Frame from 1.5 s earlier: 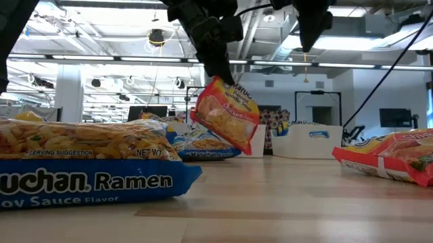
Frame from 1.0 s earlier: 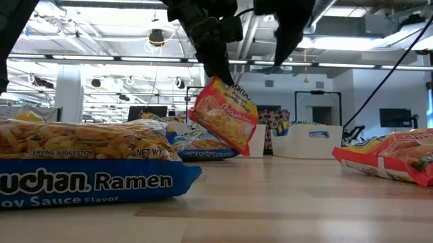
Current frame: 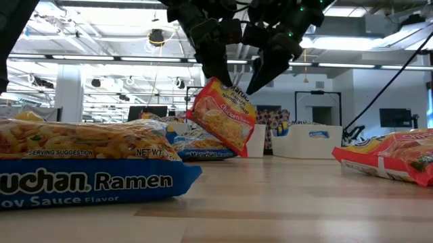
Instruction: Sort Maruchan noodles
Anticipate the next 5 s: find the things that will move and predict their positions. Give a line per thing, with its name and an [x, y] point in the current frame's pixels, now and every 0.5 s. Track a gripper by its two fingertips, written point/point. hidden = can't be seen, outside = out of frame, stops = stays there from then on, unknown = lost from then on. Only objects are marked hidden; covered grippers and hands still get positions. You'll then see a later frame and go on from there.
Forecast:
orange chicken ramen packet: [222, 117] [223, 115] [225, 114] [226, 113] [234, 104] [242, 96] [241, 105] [237, 118] [234, 129] stops
robot's left gripper: [231, 85]/[231, 85] [230, 84]/[230, 84] [231, 83]/[231, 83] [238, 78]/[238, 78] [229, 73]/[229, 73] [208, 60]/[208, 60] [203, 49]/[203, 49] [200, 47]/[200, 47] [199, 47]/[199, 47] [195, 50]/[195, 50] [195, 50]/[195, 50]
robot's right gripper: [252, 91]/[247, 95] [245, 98]/[238, 100] [245, 94]/[235, 97] [238, 93]/[237, 94] [257, 106]/[257, 106] [252, 82]/[252, 82] [241, 79]/[241, 79] [240, 102]/[240, 102] [240, 123]/[240, 122] [239, 119]/[238, 117] [247, 117]/[244, 112]

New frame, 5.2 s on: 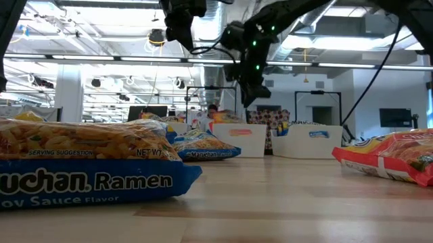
robot's left gripper: [192, 51]/[192, 51] [183, 53]/[183, 53] [184, 53]/[184, 53] [184, 53]/[184, 53] [184, 54]/[184, 54] [184, 54]/[184, 54] [179, 55]/[179, 55] [150, 48]/[150, 48] [134, 48]/[134, 48] [96, 48]/[96, 46] [88, 66]/[81, 40]
robot's right gripper: [245, 107]/[242, 103] [232, 95]/[232, 97] [230, 127]/[230, 129] [224, 142]/[224, 141] [221, 136]/[223, 135] [223, 131]/[225, 131] [224, 119]/[226, 118] [245, 74]/[246, 75] [270, 36]/[273, 44] [276, 6]/[279, 18] outside

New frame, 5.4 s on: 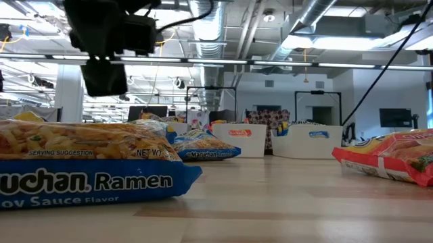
blue soy sauce ramen packet: [85, 163] [89, 164] [94, 163] [95, 153] [96, 129] [96, 108] [102, 110] [120, 109] [139, 110] [148, 113] [167, 117]
robot's left gripper: [103, 86]/[98, 55] [84, 139]/[80, 105] [54, 182]/[52, 145] [44, 163]/[44, 161] [89, 84]/[89, 84] [104, 61]/[104, 61] [108, 67]/[108, 67] [123, 65]/[123, 65] [148, 64]/[148, 64] [151, 68]/[151, 68] [162, 66]/[162, 66]
robot's right gripper: outside outside outside outside outside outside outside/[253, 7] [222, 11]/[223, 38] [197, 49]/[200, 69] [191, 73]/[190, 95] [198, 95]/[198, 101]

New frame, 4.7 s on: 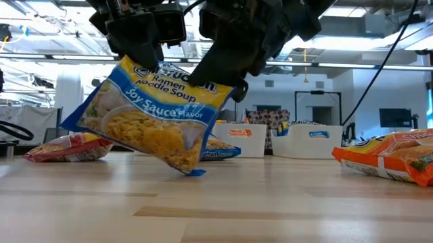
blue soy sauce ramen packet: [152, 115] [177, 118] [203, 122] [253, 90] [295, 92] [306, 114] [305, 130] [304, 136] [307, 137] stops
robot's left gripper: [153, 68]/[153, 68] [167, 69]/[167, 69] [184, 29]/[184, 29] [196, 5]/[196, 5] [196, 32]/[196, 32] [194, 42]/[194, 42] [193, 43]/[193, 43] [192, 46]/[192, 46] [192, 47]/[192, 47] [187, 53]/[189, 49] [188, 43]/[190, 33]
robot's right gripper: [193, 81]/[193, 99] [198, 95]/[198, 96] [224, 98]/[224, 99] [273, 76]/[273, 76] [305, 80]/[305, 80] [313, 105]/[313, 105] [316, 124]/[315, 124] [317, 124]/[314, 122] [327, 121]/[323, 119] [314, 89]/[315, 88] [303, 49]/[309, 58]

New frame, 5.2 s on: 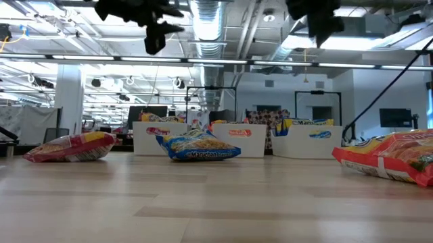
orange chicken ramen packet: [396, 157] [396, 157] [396, 157] [396, 157] [400, 153] [406, 149] [392, 151] [342, 142] [284, 115] [239, 77] [233, 113]
robot's left gripper: [184, 28]/[184, 16] [166, 16]/[164, 3] [159, 13]/outside [164, 28]/[164, 16] [166, 37]/[168, 26] [167, 38]/[170, 28] [167, 39]/[170, 28] [167, 39]/[170, 29] [167, 39]/[170, 30] [167, 43]/[171, 34] [180, 21]/[184, 14]
robot's right gripper: [312, 38]/[320, 49] [363, 49]/[373, 60] [396, 75]/[389, 90] [405, 113]/[385, 126] [411, 144]/[387, 153] outside/[419, 183] [407, 170]/[406, 170] [338, 135]/[337, 135] [286, 104]/[286, 104] [243, 68]/[243, 68] [233, 98]/[233, 98]

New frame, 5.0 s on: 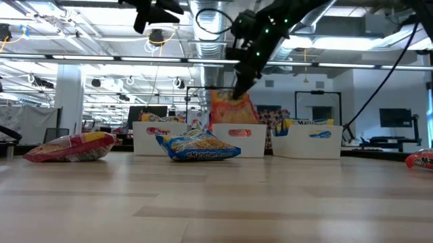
orange chicken ramen packet: [233, 113] [233, 129] [233, 131] [235, 135] stops
robot's left gripper: [180, 21]/[184, 14] [173, 27]/[178, 23] [173, 31]/[177, 27] [169, 43]/[173, 38] [130, 52]/[132, 41] [61, 50]/[60, 31] [23, 64]/[15, 39] outside outside outside outside
robot's right gripper: [233, 98]/[233, 98] [236, 121]/[236, 121] [237, 121]/[238, 121] [238, 105]/[241, 104] [244, 85]/[247, 86] [249, 84]/[250, 85] [247, 82]/[247, 83] stops

